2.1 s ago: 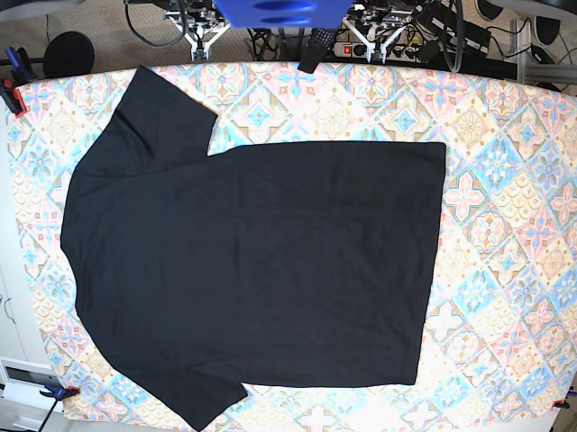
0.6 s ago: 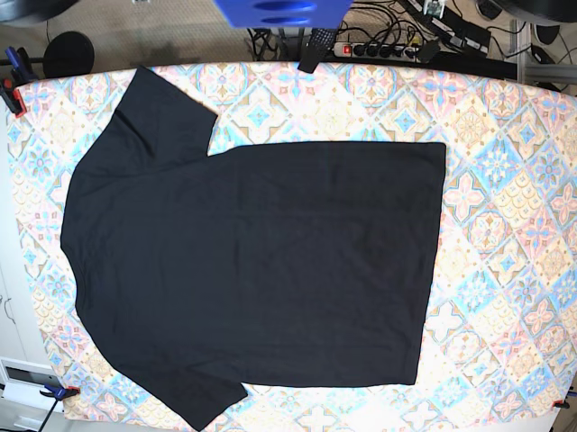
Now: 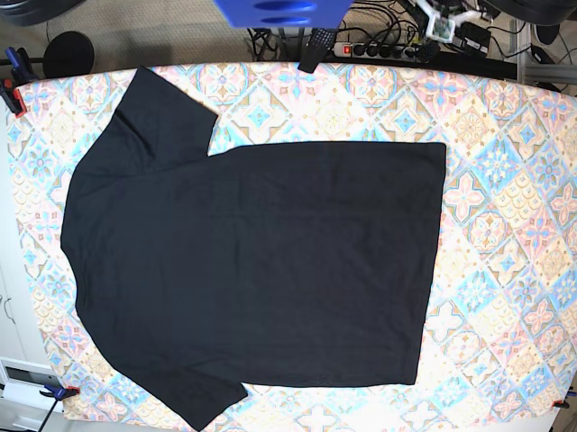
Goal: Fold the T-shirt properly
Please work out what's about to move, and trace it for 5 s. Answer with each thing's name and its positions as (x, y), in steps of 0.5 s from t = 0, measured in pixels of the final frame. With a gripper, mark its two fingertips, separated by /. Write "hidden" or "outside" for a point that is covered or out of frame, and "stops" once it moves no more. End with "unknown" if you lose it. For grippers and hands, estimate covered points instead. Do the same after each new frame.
robot's left gripper: (422, 42)/(421, 41) (420, 127)/(411, 128) (438, 129)/(423, 142) (422, 155)/(409, 170) (388, 148)/(387, 148) (388, 143)/(387, 144) (388, 143)/(388, 144) (391, 142)/(390, 143) stops
robot's right gripper: (72, 13)/(71, 13) (81, 32)/(80, 31) (83, 48)/(82, 48) (83, 51)/(82, 51) (125, 66)/(122, 65) (147, 91)/(129, 86) (150, 83)/(128, 76) (158, 97)/(140, 86) (144, 86)/(127, 74) (167, 85)/(148, 77) (172, 78)/(170, 77)

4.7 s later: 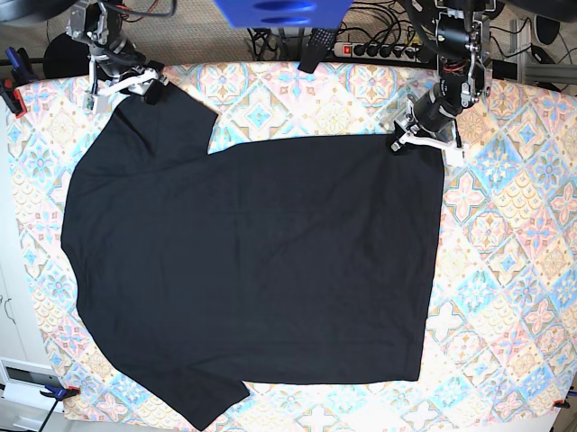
black T-shirt: (244, 250) (246, 247) (257, 206) (258, 213) (258, 221) (261, 234) (264, 244) stops
robot's left gripper: (391, 141)/(391, 142) (392, 134)/(391, 135) (404, 94)/(403, 94) (413, 75)/(412, 76) (420, 128)/(420, 128) (429, 179)/(428, 180) (418, 201)/(417, 201) (416, 203)/(416, 203) (436, 182)/(419, 195) (447, 140)/(433, 156) (434, 164)/(424, 179)
robot's right gripper: (171, 86)/(152, 78) (159, 65)/(157, 64) (158, 28)/(156, 27) (157, 17)/(155, 17) (156, 62)/(154, 62) (157, 149)/(155, 148) (158, 207)/(157, 206) (157, 237)/(146, 234) (141, 193)/(125, 192) (148, 158)/(131, 157) (148, 154)/(131, 153)

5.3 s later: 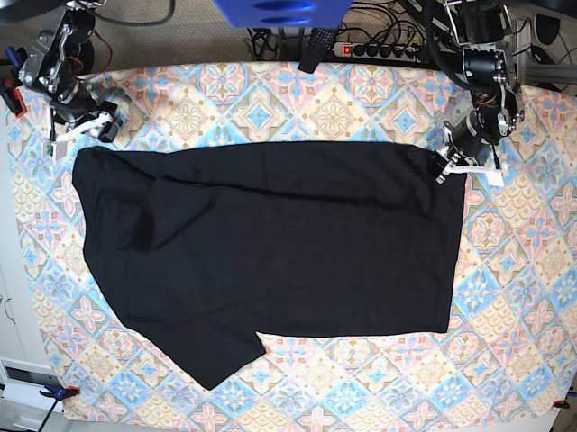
black T-shirt: (261, 243) (261, 243) (262, 244) (254, 235) (244, 187) (252, 166) stops
robot's left gripper: (426, 167)/(425, 168) (426, 166)/(425, 167) (427, 166)/(426, 168) (427, 153)/(426, 154) (425, 115)/(423, 116) (428, 87)/(427, 88) (443, 79)/(427, 92) (473, 148)/(457, 161) (474, 217)/(459, 233) (443, 245)/(424, 257) (413, 248)/(402, 253)
robot's right gripper: (119, 129)/(102, 122) (125, 151)/(109, 142) (127, 171)/(114, 160) (99, 142)/(98, 141) (87, 86)/(85, 85) (92, 72)/(91, 71) (86, 82)/(71, 77) (69, 116)/(53, 111) (99, 171)/(81, 170) (97, 191)/(78, 190) (101, 183)/(82, 182)

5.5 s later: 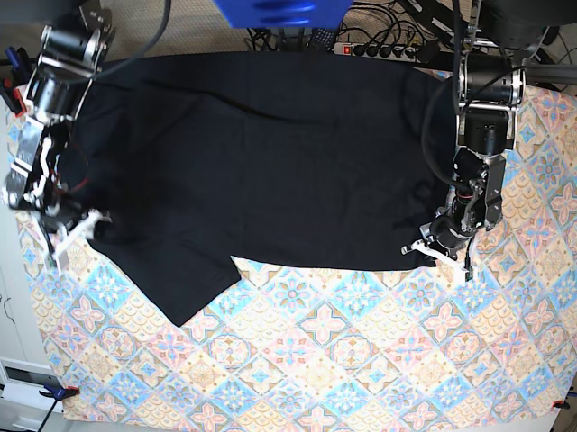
black T-shirt: (252, 166) (250, 162) (249, 158) (249, 158) (253, 162) (258, 177) (253, 175) (248, 160) (247, 147) stops
robot's left gripper: (415, 243)/(413, 244) (419, 223)/(417, 224) (439, 211)/(438, 212) (438, 212)/(436, 212) (449, 225)/(448, 225) (461, 262)/(460, 263) (458, 234)/(457, 234) (444, 176)/(443, 176) (451, 152)/(450, 152) (461, 144)/(436, 145) (470, 163)/(445, 173)
robot's right gripper: (105, 223)/(88, 222) (112, 238)/(96, 238) (102, 231)/(86, 232) (106, 225)/(87, 226) (108, 225)/(105, 225) (103, 260)/(101, 260) (78, 248)/(76, 249) (72, 199)/(69, 200) (73, 171)/(71, 172) (60, 168)/(47, 172) (101, 216)/(87, 223)

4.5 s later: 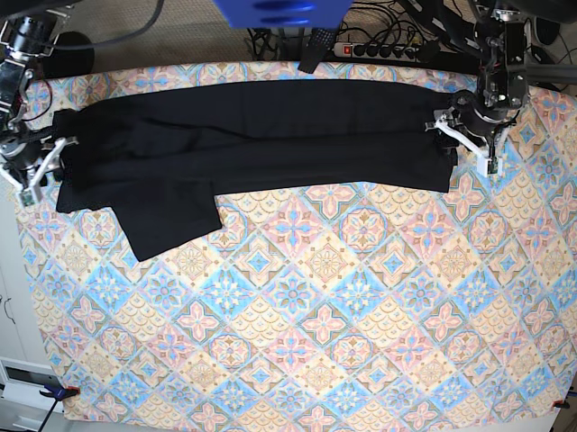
robot's left gripper: (461, 144)/(436, 145) (470, 163)/(445, 173) (468, 167)/(444, 176) (467, 166)/(442, 176) (467, 163)/(443, 173) (467, 161)/(442, 170) (467, 161)/(442, 170) (466, 162)/(441, 171) (467, 162)/(442, 171) (468, 161)/(443, 170) (469, 157)/(444, 166)
robot's right gripper: (60, 168)/(47, 172) (101, 216)/(87, 223) (139, 221)/(127, 226) (141, 221)/(125, 225) (140, 227)/(124, 231) (145, 215)/(129, 220) (155, 215)/(153, 216) (136, 202)/(134, 203) (119, 152)/(117, 153) (104, 136)/(94, 144) (86, 137)/(75, 142)

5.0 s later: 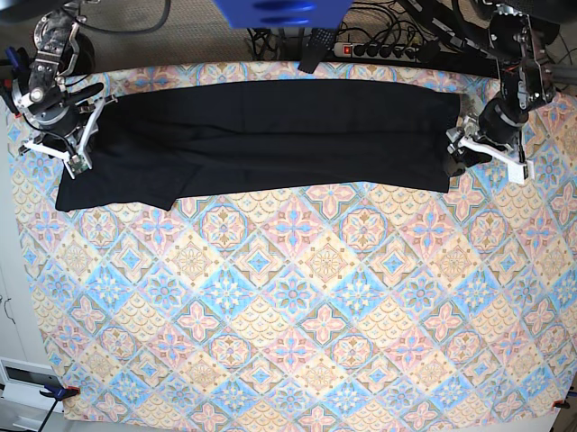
black T-shirt: (255, 140) (255, 140) (255, 140) (254, 140) (281, 145) (308, 151) (282, 150) stops
robot's left gripper: (469, 157)/(444, 166) (486, 141)/(460, 147) (450, 141)/(423, 143) (425, 137)/(407, 137) (465, 155)/(462, 156) (482, 172)/(477, 171) (401, 150)/(397, 149) (380, 154)/(376, 154) (379, 159)/(361, 160) (405, 163)/(386, 161) (350, 182)/(331, 180)
robot's right gripper: (86, 137)/(75, 142) (106, 144)/(95, 151) (114, 142)/(103, 148) (114, 142)/(103, 149) (114, 144)/(103, 151) (114, 143)/(103, 150) (113, 144)/(103, 150) (111, 145)/(100, 151) (102, 145)/(91, 151) stops

